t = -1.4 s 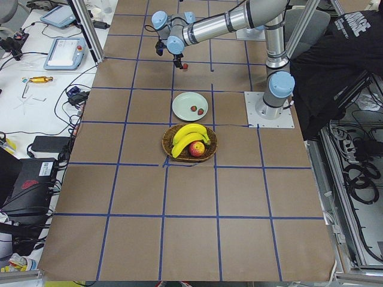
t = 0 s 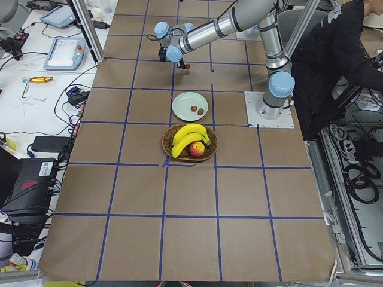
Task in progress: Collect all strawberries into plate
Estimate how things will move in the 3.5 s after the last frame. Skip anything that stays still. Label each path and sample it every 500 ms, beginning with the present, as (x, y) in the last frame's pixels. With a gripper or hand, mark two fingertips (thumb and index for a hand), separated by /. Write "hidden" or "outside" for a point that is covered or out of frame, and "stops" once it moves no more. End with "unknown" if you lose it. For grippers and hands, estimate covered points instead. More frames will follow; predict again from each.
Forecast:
red strawberry: (187, 66) (187, 78) (187, 89) (189, 99) (197, 101) stops
human hand on the left: outside outside outside (315, 111)/(310, 117) (326, 96)/(321, 102) (328, 90)/(324, 96) (328, 86)/(325, 91) (327, 83)/(327, 87)
robot's left gripper: (184, 69)/(184, 67) (182, 67)/(182, 66) (182, 86)/(182, 85) (184, 101)/(185, 100) (178, 102)/(181, 94) (164, 87)/(168, 76) (171, 67)/(172, 56) (184, 54)/(184, 42)

